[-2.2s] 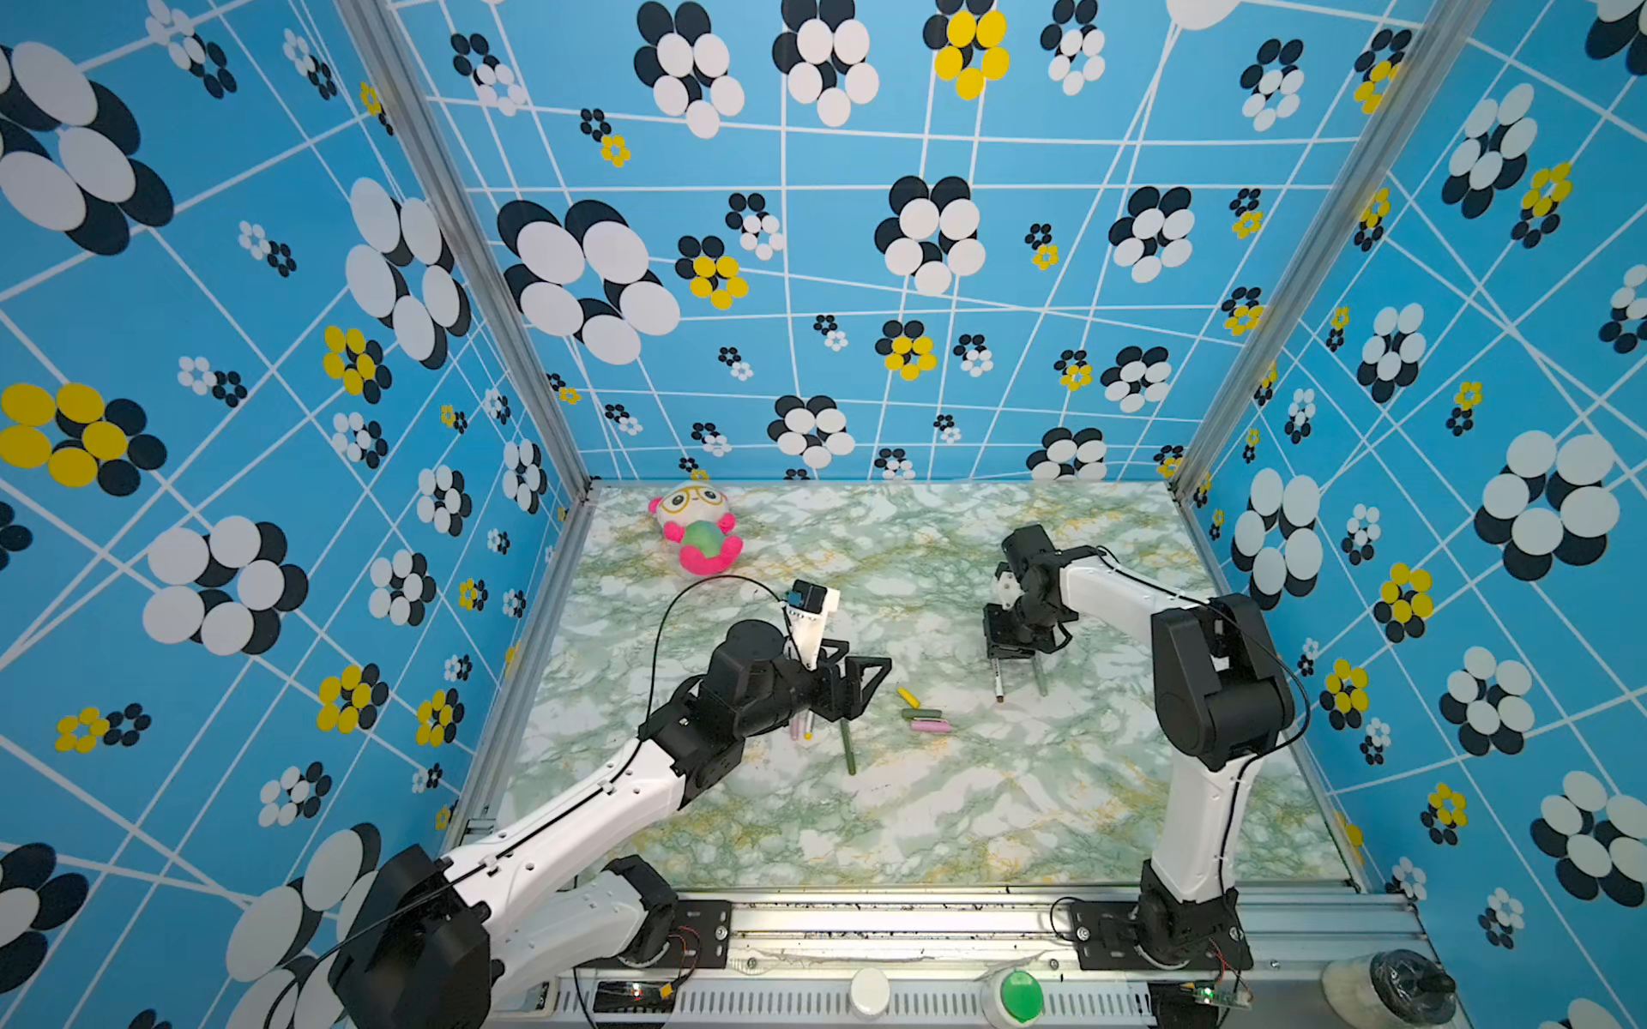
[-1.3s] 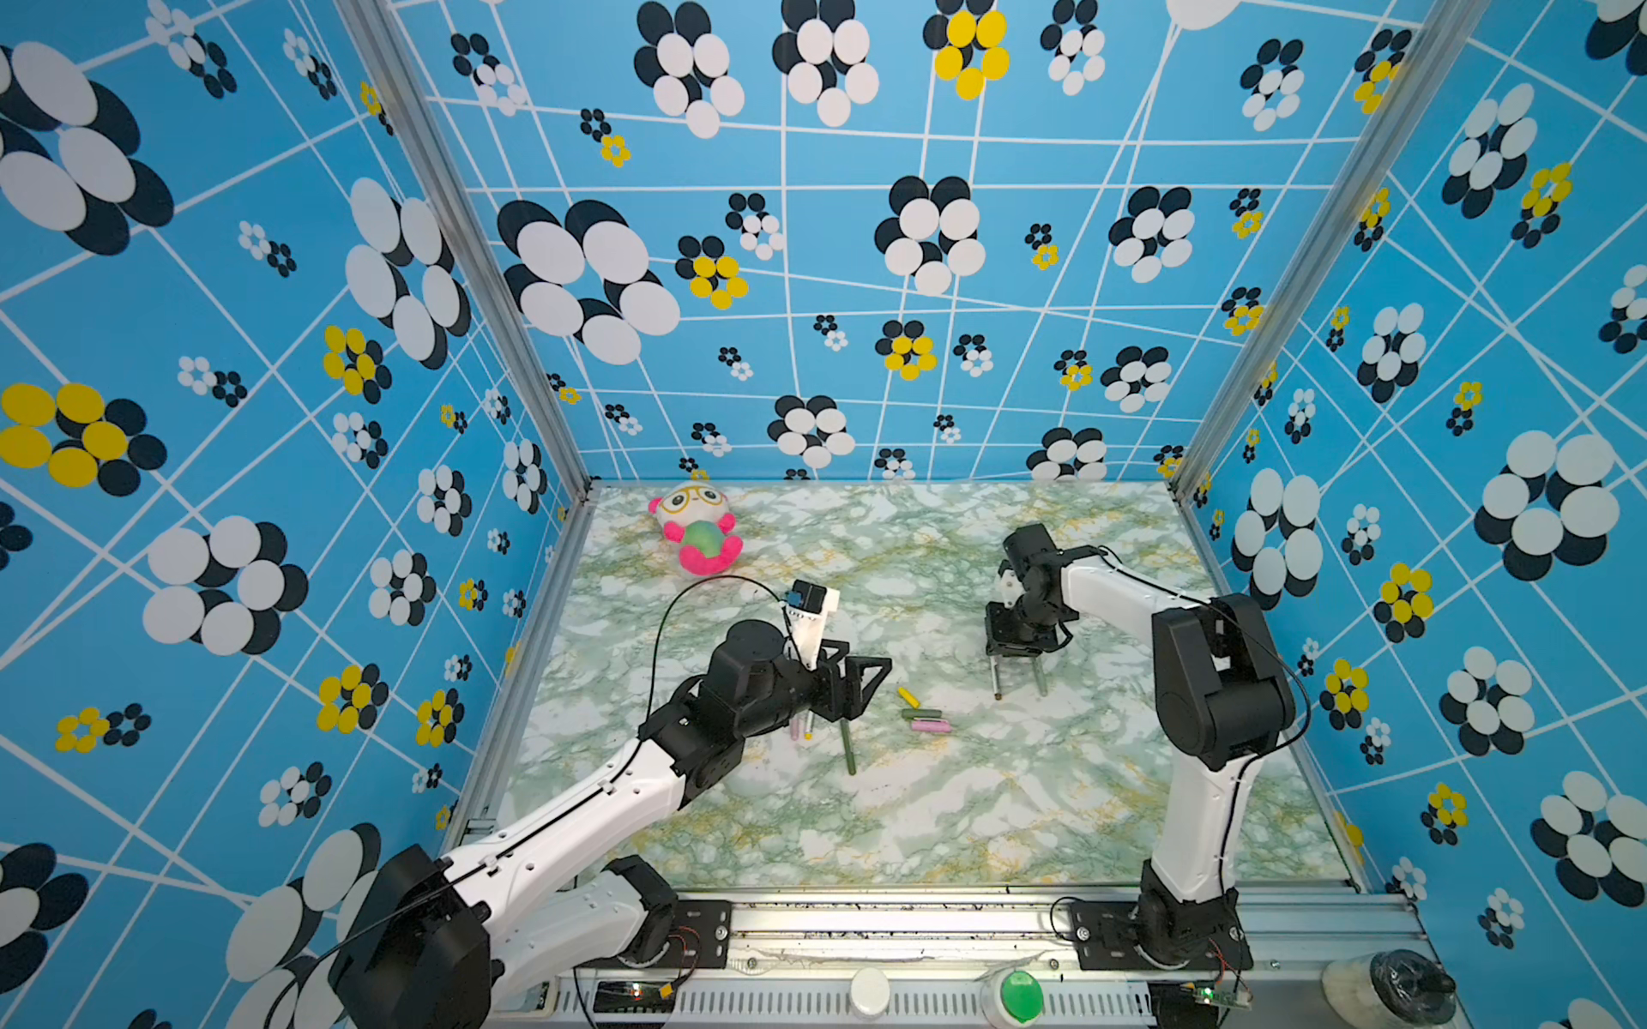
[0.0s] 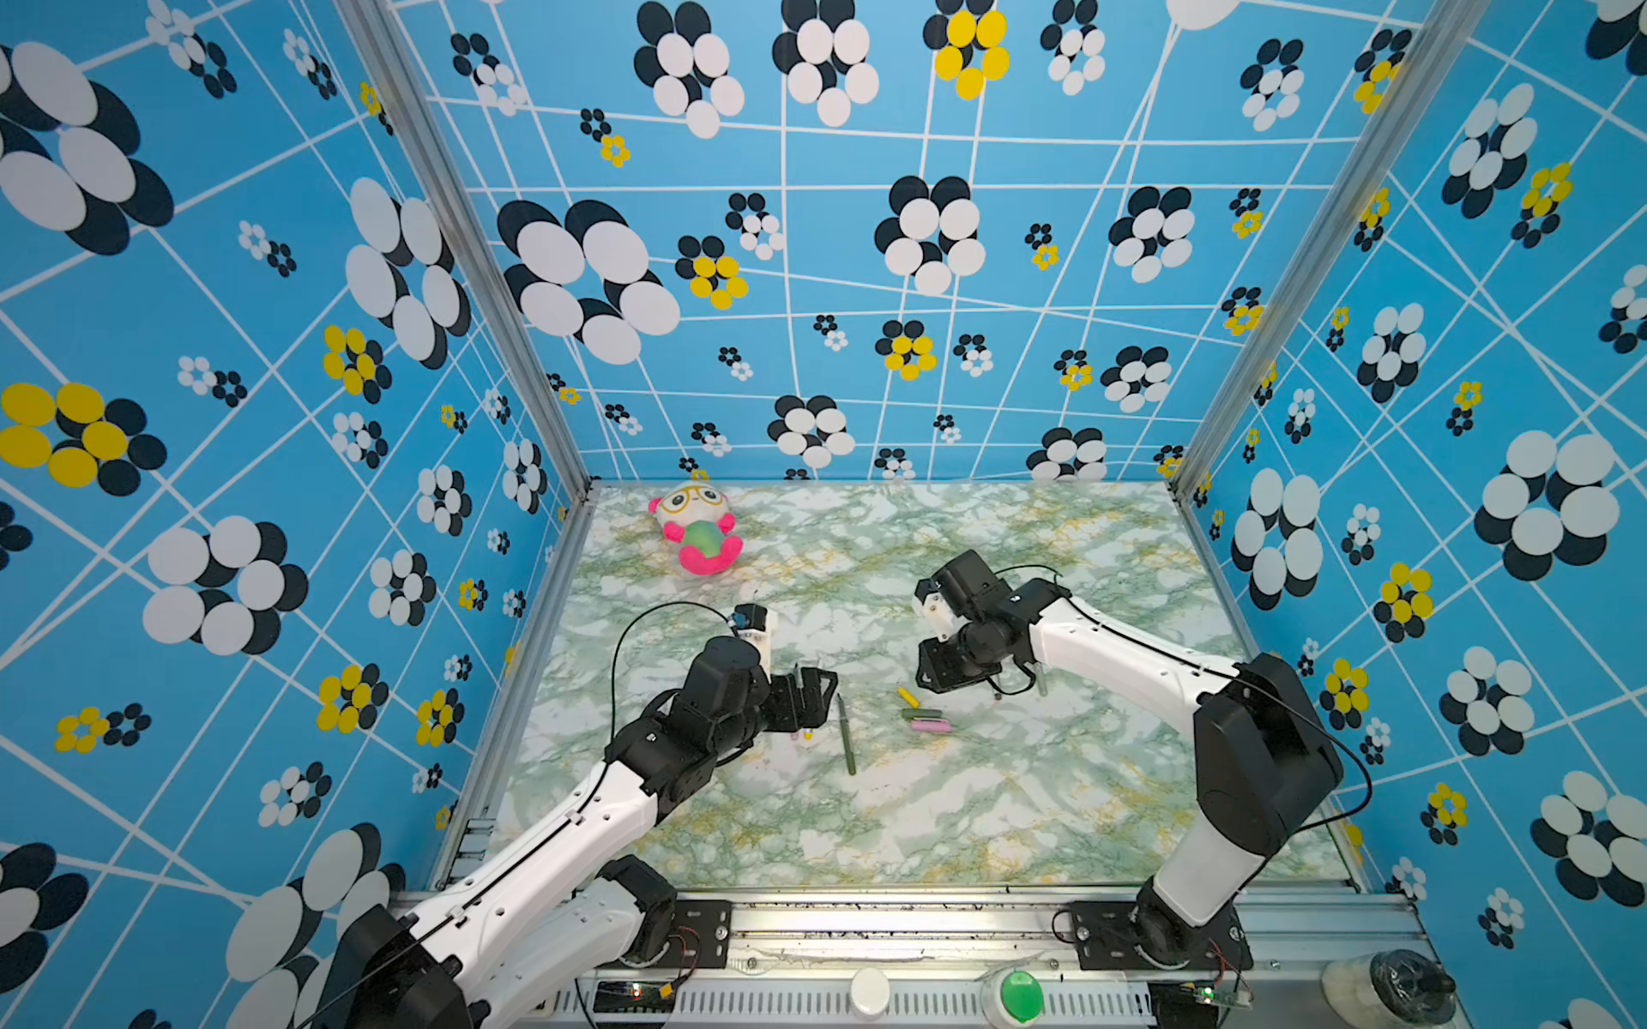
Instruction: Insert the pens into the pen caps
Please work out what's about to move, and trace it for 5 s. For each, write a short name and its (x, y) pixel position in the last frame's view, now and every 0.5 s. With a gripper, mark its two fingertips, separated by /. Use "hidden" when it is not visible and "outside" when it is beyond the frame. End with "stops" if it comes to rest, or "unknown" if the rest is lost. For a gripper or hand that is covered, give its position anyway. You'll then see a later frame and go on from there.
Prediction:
pink pen: (795, 702) (795, 702) hidden hidden (795, 702) (795, 702) (796, 698) (806, 669) (816, 641) (854, 661) (862, 664)
robot's left gripper: (779, 681)/(835, 679) (786, 722)/(835, 716) (789, 745)/(838, 741) (779, 719)/(821, 715) (775, 712)/(809, 708) (783, 706)/(809, 703) (791, 696)/(803, 695) (791, 691)/(798, 690) (815, 635)/(823, 635) (860, 646)/(867, 647) (867, 646)/(874, 647)
robot's right gripper: (919, 682)/(936, 677) (913, 697)/(932, 689) (916, 706)/(936, 698) (929, 730)/(946, 722) (925, 735)/(948, 730) (912, 721)/(937, 724) (909, 718)/(934, 722) (910, 706)/(935, 711) (897, 629)/(925, 635) (858, 615)/(882, 622) (855, 626)/(865, 630)

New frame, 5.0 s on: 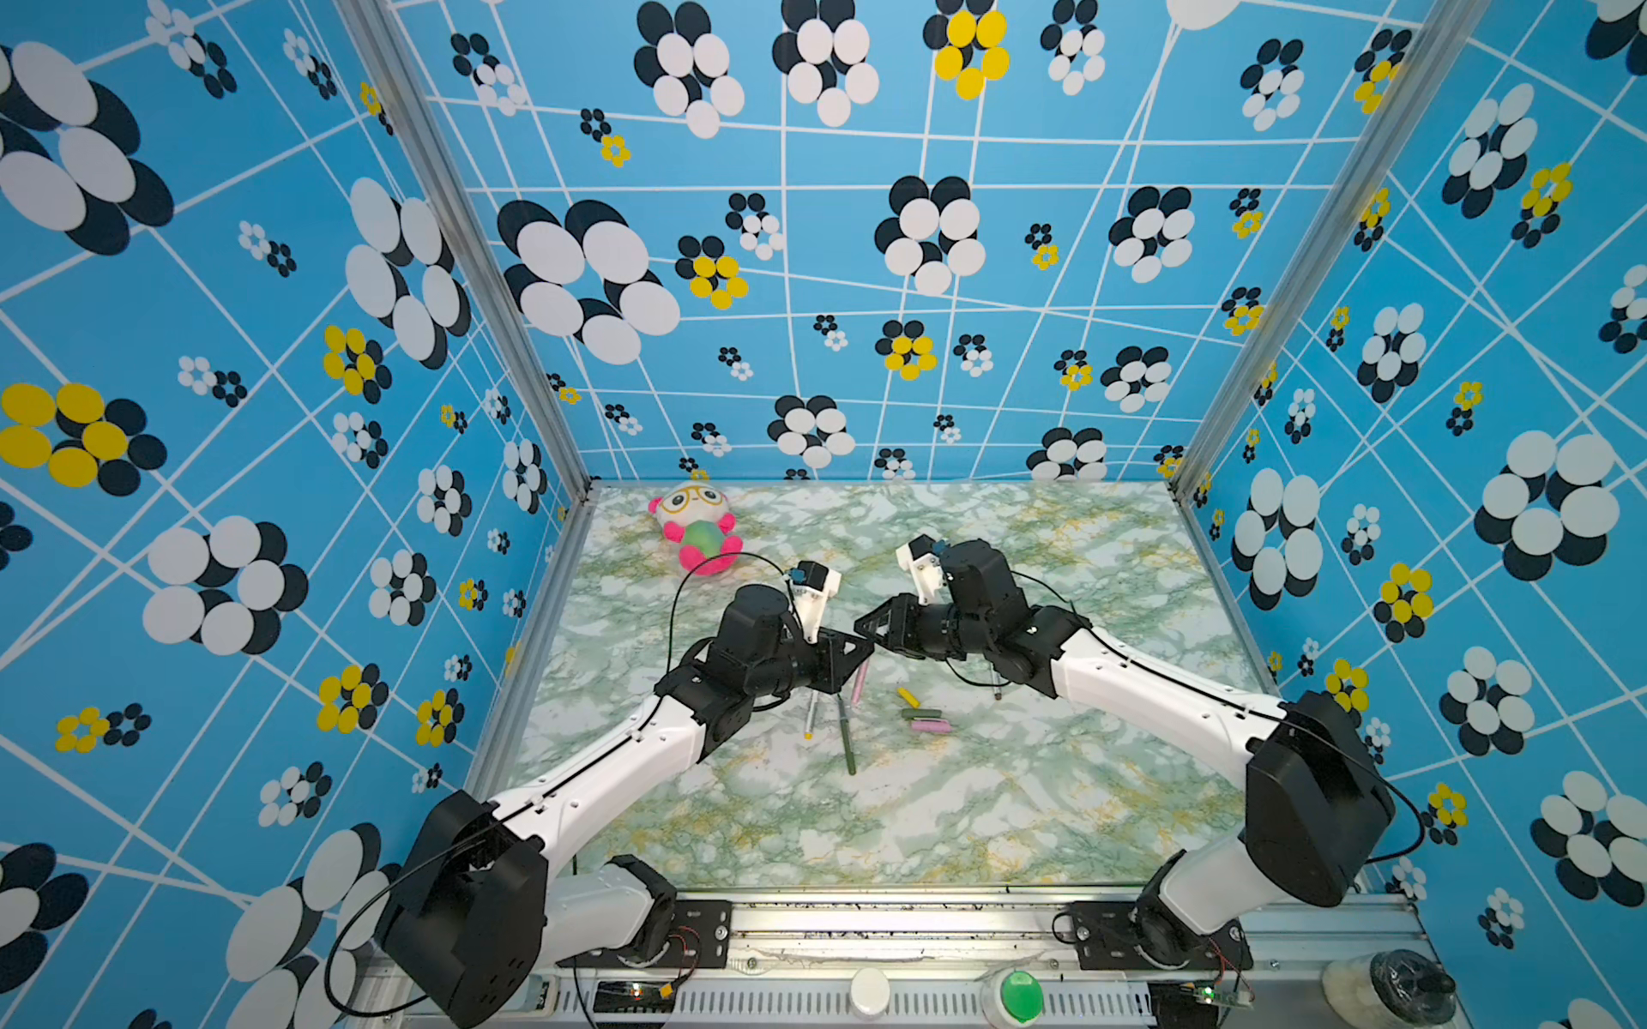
pink pen: (862, 664) (858, 662) (854, 660) (844, 654) (827, 648) (817, 657) stops
robot's left gripper: (867, 646)/(874, 647) (860, 648)/(879, 652) (864, 662)/(869, 663) (853, 664)/(859, 665) (827, 671)/(834, 672) (819, 682)/(825, 683) stops
robot's right gripper: (855, 626)/(865, 630) (854, 617)/(858, 618) (854, 614)/(858, 615) (860, 622)/(879, 624) (918, 701)/(945, 700) (901, 732)/(933, 726) (896, 739)/(931, 738) (909, 722)/(939, 719) (921, 707)/(944, 705) (927, 693)/(950, 691) (929, 695)/(947, 694)

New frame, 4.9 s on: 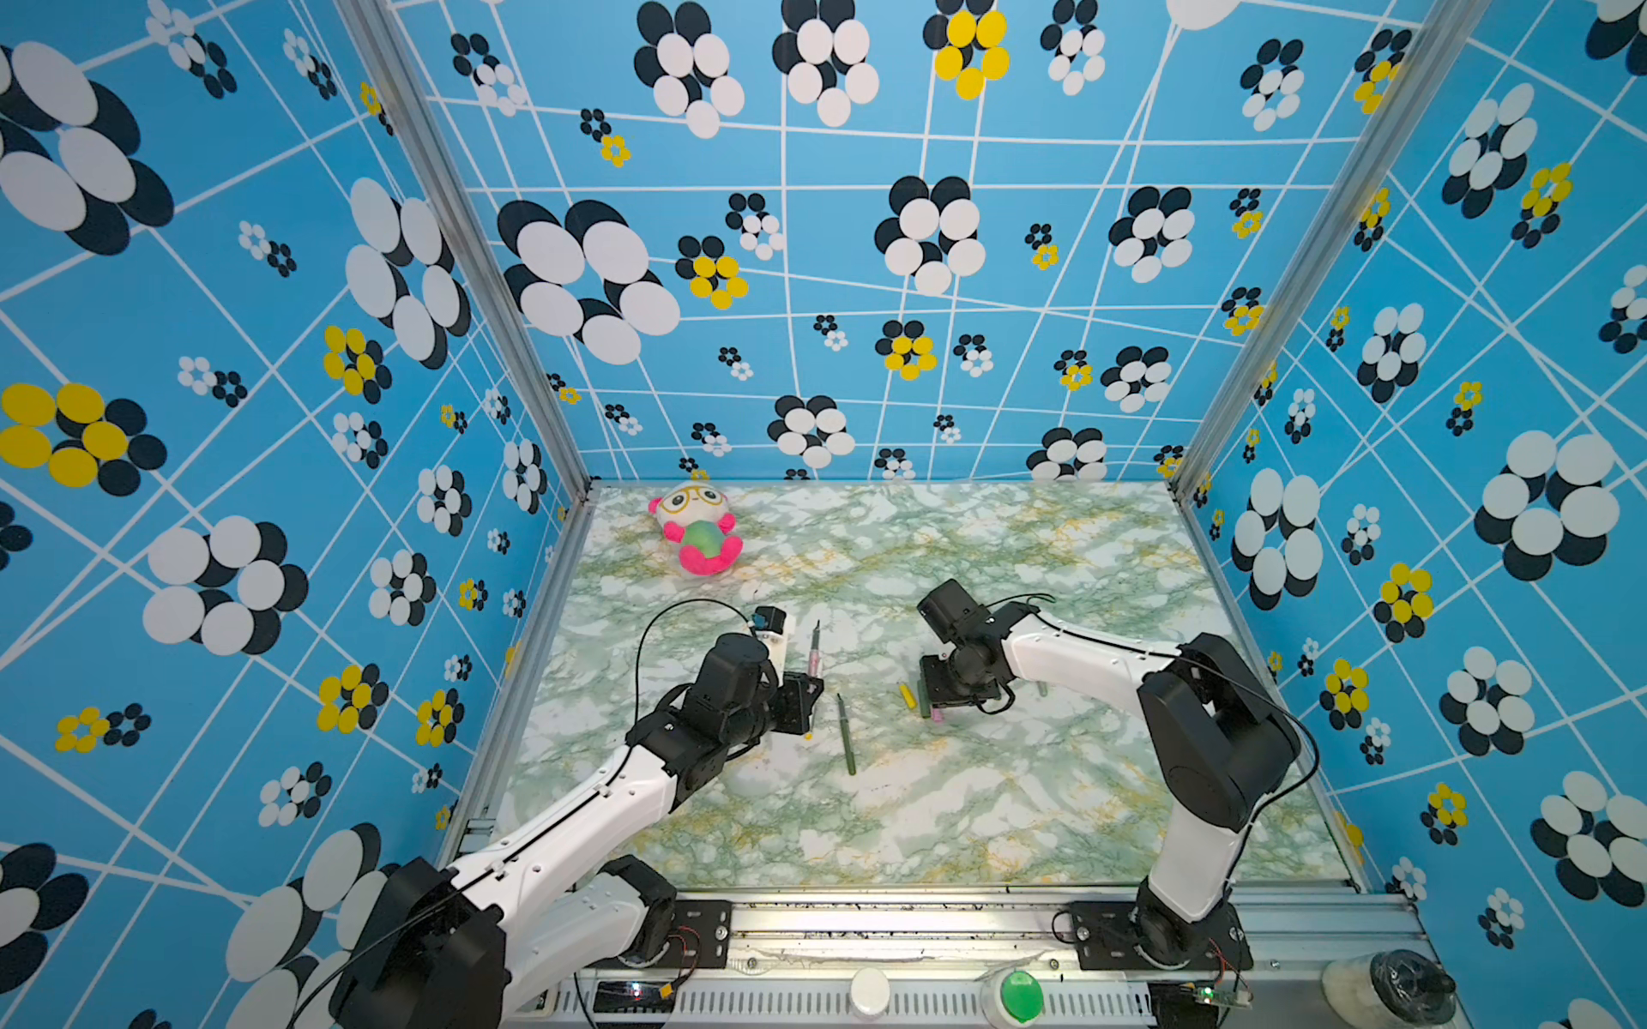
pink pen: (813, 661) (816, 661) (821, 663) (827, 665) (839, 672) (870, 690) (885, 687) stops
pink pen cap: (939, 707) (939, 705) (941, 701) (943, 698) (944, 683) (932, 634) (915, 620) (903, 618) stops
robot's left gripper: (815, 685)/(822, 686) (815, 685)/(822, 686) (816, 685)/(823, 686) (820, 689)/(827, 689) (840, 697)/(846, 698) (870, 714)/(876, 716) (887, 715)/(893, 717) (889, 709)/(895, 711) stops
robot's right gripper: (930, 697)/(949, 695) (935, 695)/(949, 693) (938, 694)/(946, 692) (939, 686)/(945, 685) (937, 673)/(943, 672) (924, 616)/(930, 617) (909, 601)/(915, 603) (901, 602)/(906, 603) stops

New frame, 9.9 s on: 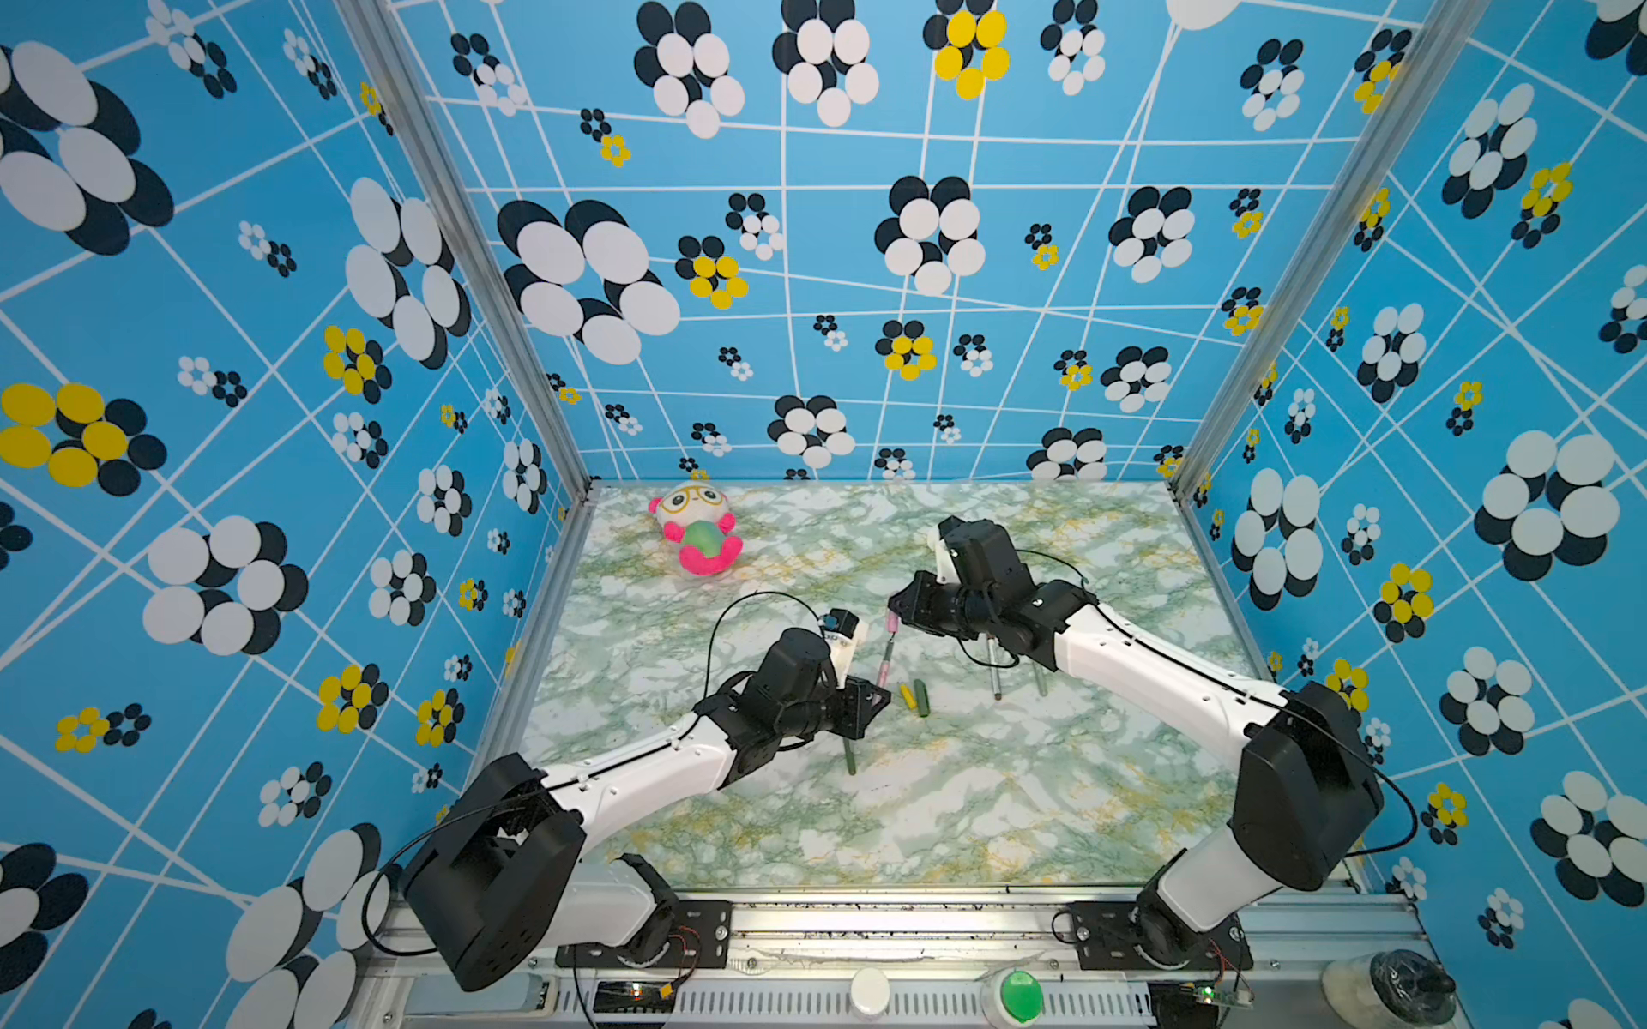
pink pen: (883, 671) (883, 669) (880, 664) (880, 661) (880, 653) (895, 659) (898, 666) (900, 660) (901, 650) (900, 636) (898, 630)
robot's left gripper: (883, 697)/(889, 698) (882, 695)/(888, 697) (884, 687)/(890, 688) (883, 681)/(889, 682) (882, 671)/(889, 673) (895, 682)/(900, 685) (898, 688)/(903, 691) (900, 687)/(905, 690) (904, 667)/(910, 670) (900, 652)/(906, 654) (900, 640)/(906, 642)

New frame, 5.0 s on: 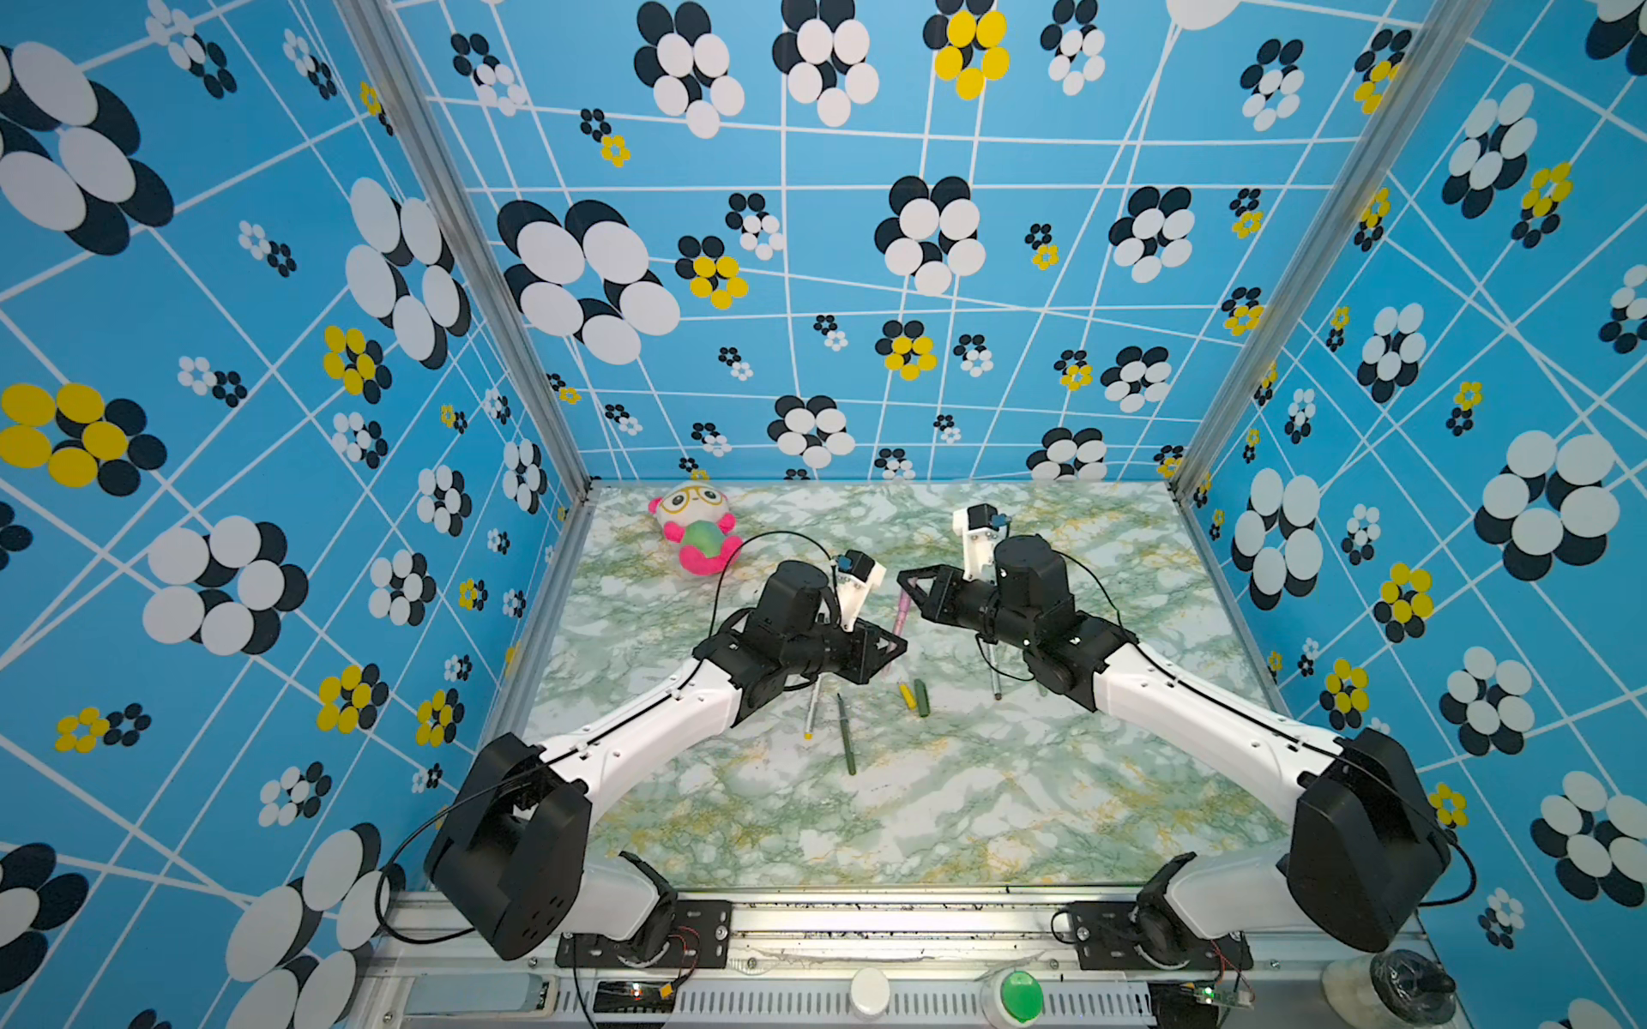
pink pen: (898, 630) (900, 636) (912, 646) (934, 656) hidden hidden hidden hidden hidden hidden hidden
pink pen cap: (903, 605) (906, 606) (919, 613) (939, 625) hidden hidden hidden hidden hidden hidden hidden
robot's left gripper: (900, 640)/(906, 642) (906, 630)/(911, 633) (903, 673)/(910, 674) (945, 687)/(953, 687) (961, 685)/(969, 685) (973, 685)/(981, 685) (969, 684)/(976, 684) (964, 680)/(976, 680) (966, 678)/(973, 678) (966, 675)/(973, 675) (948, 673)/(971, 673)
robot's right gripper: (898, 581)/(903, 583) (903, 589)/(915, 592) (974, 576)/(998, 580) (1037, 586)/(1064, 596) (1047, 598)/(1074, 609) (1044, 606)/(1070, 616) stops

